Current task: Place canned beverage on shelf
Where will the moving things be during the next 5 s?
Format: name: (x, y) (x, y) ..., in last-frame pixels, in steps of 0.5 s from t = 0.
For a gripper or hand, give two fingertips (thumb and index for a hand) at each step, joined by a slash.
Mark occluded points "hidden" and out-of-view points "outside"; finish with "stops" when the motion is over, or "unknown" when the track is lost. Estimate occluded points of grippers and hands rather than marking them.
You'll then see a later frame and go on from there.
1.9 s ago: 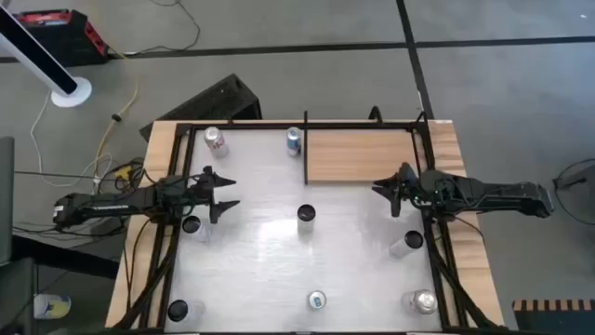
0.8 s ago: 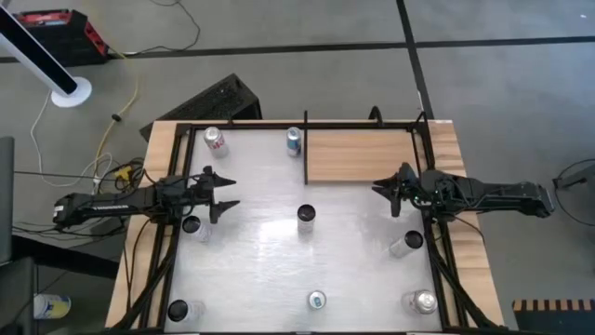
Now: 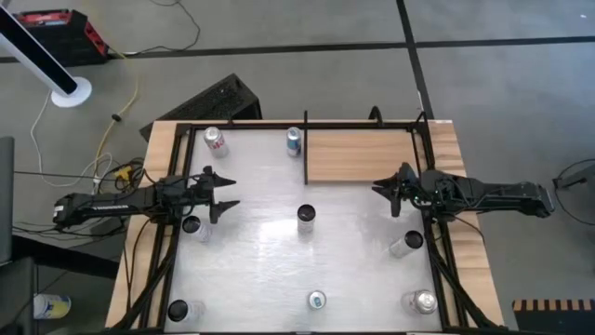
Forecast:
robot's left gripper: (237, 184)/(240, 202) (237, 184)/(240, 202) (237, 184)/(240, 202) (238, 184)/(241, 198) (237, 176)/(238, 194) (229, 159)/(234, 178) (234, 153)/(242, 174) (267, 137)/(273, 157) (296, 122)/(301, 140) stops
robot's right gripper: (372, 188)/(373, 183) (372, 188)/(374, 183) (372, 188)/(374, 183) (372, 189)/(373, 182) (370, 182)/(372, 176) (387, 155)/(387, 150) (360, 152)/(362, 146) (347, 188)/(347, 172) (352, 205)/(350, 186) stops

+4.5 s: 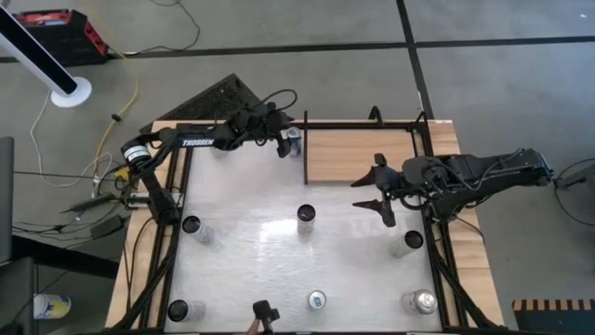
slim blue and silver can: (294, 141) (291, 132) (288, 124) (294, 105) (315, 120) (328, 131) (329, 134) (331, 135) (324, 126) (329, 131) (333, 136)
robot's left gripper: (295, 120)/(301, 137) (295, 125)/(301, 141) (294, 126)/(297, 136) (293, 90)/(298, 104) (328, 106)/(329, 119) (334, 118)/(334, 131) (335, 122)/(335, 135) (337, 120)/(336, 133) (331, 111)/(330, 124) (337, 118)/(336, 132) (343, 128)/(340, 143)
robot's right gripper: (353, 205)/(351, 187) (352, 203)/(351, 185) (352, 203)/(351, 185) (351, 197)/(350, 179) (350, 185)/(351, 167) (353, 177)/(355, 159) (354, 158)/(359, 142) (348, 146)/(354, 133) (345, 143)/(348, 129) (341, 148)/(343, 132) (335, 157)/(335, 140)

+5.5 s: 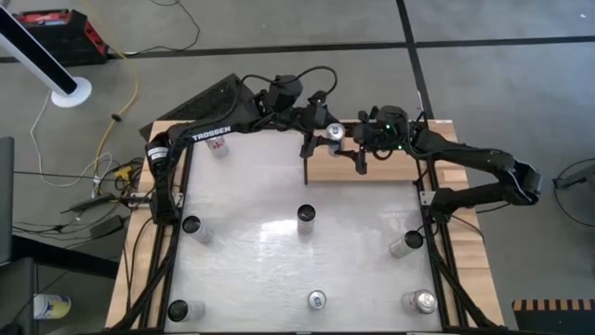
slim blue and silver can: (336, 140) (331, 138) (324, 138) stops
hand on the left: outside outside outside (517, 237)/(509, 233) (490, 161)/(485, 168) (498, 110)/(500, 117) (499, 62)/(502, 70) (494, 28)/(489, 37) outside outside outside
robot's left gripper: (343, 125)/(340, 142) (321, 98)/(321, 124) (284, 114)/(284, 141) (270, 112)/(273, 141) (272, 113)/(274, 142) (272, 113)/(274, 142) (272, 119)/(273, 146) (268, 156)/(264, 184) (262, 175)/(257, 204) (262, 183)/(254, 211) (262, 182)/(255, 211)
robot's right gripper: (333, 152)/(334, 137) (336, 144)/(339, 133) (321, 146)/(324, 135) (318, 145)/(320, 134) (318, 143)/(321, 132) (321, 149)/(324, 135) (333, 151)/(337, 135) (334, 207)/(331, 187) (321, 289)/(316, 263) (306, 311)/(308, 285) (313, 310)/(317, 285)

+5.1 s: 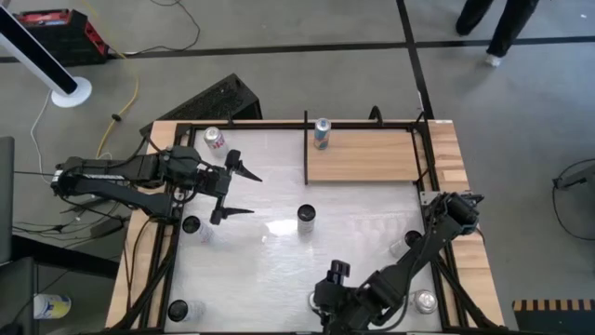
slim blue and silver can: (317, 301) (318, 300) (319, 299) (327, 288) (345, 246) (342, 187) (333, 160) (328, 158) stops
hand on the left: outside outside outside outside outside (514, 15)/(503, 23) (530, 65)/(520, 76) (551, 150)/(547, 165) (507, 194)/(512, 205) outside outside
hand on the right: outside outside outside outside outside (575, 60)/(574, 66) (575, 74)/(574, 82) outside outside outside outside
robot's left gripper: (262, 182)/(255, 211) (262, 182)/(254, 211) (262, 183)/(254, 211) (262, 182)/(254, 211) (262, 182)/(254, 211) (263, 167)/(259, 197) (259, 161)/(256, 190) (257, 154)/(256, 184) stops
robot's right gripper: (313, 310)/(317, 285) (312, 310)/(317, 286) (316, 305)/(321, 284) (325, 298)/(328, 279) (352, 246)/(355, 228) (349, 184)/(349, 168) (335, 161)/(333, 147) (329, 158)/(326, 145) stops

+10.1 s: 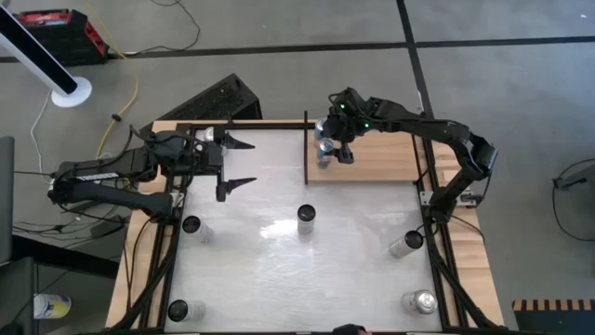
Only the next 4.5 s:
robot's right gripper: (323, 155)/(320, 135) (327, 160)/(323, 139) (329, 158)/(328, 136) (331, 162)/(333, 142) (330, 158)/(334, 137) (331, 157)/(333, 141) (329, 161)/(330, 148) (337, 168)/(339, 155) (327, 178)/(327, 177) (324, 166)/(324, 166)

